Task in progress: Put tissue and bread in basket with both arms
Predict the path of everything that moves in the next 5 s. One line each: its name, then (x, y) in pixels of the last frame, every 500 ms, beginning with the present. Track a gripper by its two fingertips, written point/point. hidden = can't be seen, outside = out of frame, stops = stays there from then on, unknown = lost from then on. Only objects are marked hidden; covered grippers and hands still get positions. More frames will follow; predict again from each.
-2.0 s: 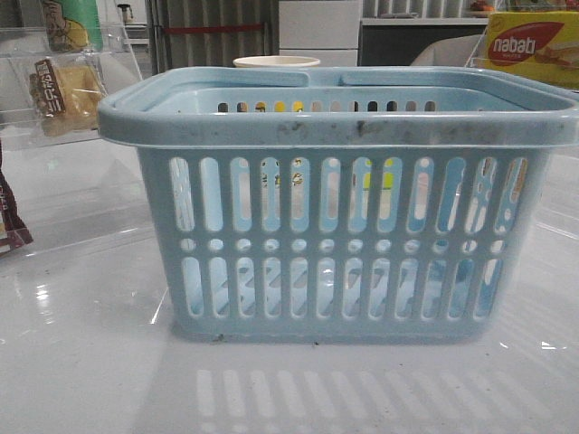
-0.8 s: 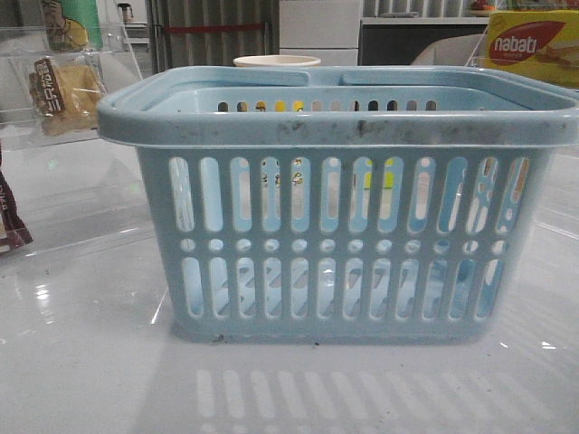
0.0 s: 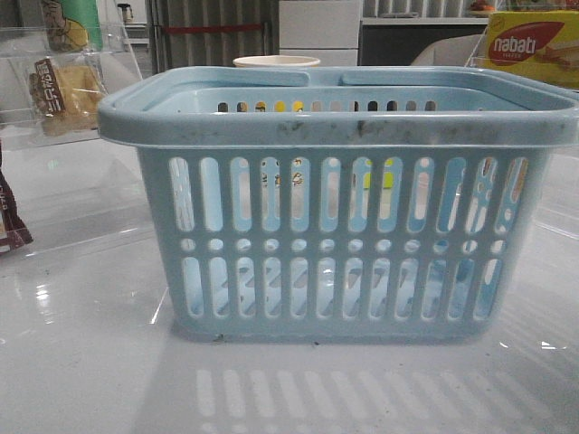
black tissue pack: hidden hidden hidden hidden hidden hidden hidden hidden hidden (436, 41) (431, 187)
right gripper: outside outside outside outside outside outside outside outside outside (409, 38)/(467, 33) (381, 78)/(449, 75)

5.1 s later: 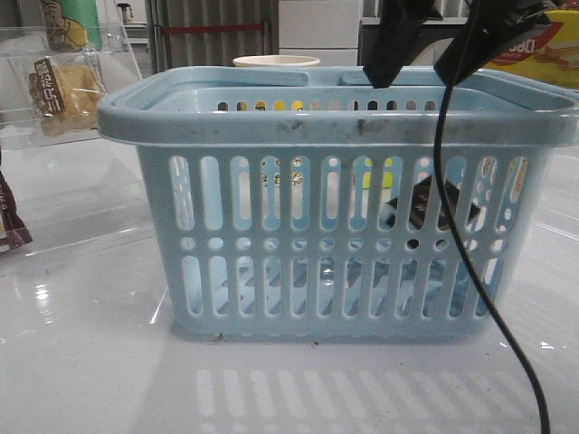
black tissue pack: (431, 210) (368, 254) (356, 263) stops
bread in clear wrapper: (66, 95) (66, 95) (66, 95) (66, 95) (66, 95) (66, 95) (66, 95) (63, 96) (63, 92) (51, 22) hidden
left gripper: outside outside outside outside outside outside (4, 96)/(71, 81) (13, 114)/(72, 100) (25, 103)/(52, 98) (9, 20)/(28, 13) outside

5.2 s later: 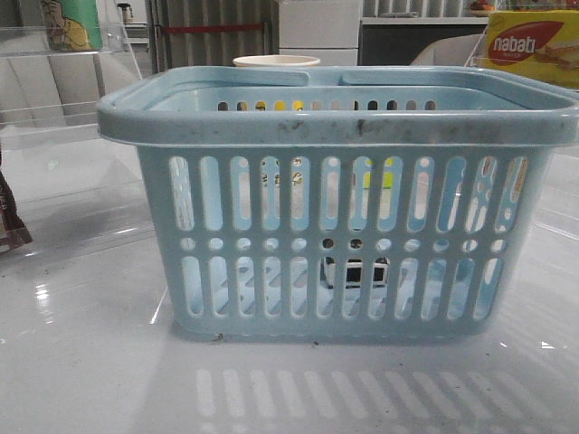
bread in clear wrapper: hidden (290, 83) (256, 212) (256, 212) (256, 212) (257, 214) (258, 219) stops

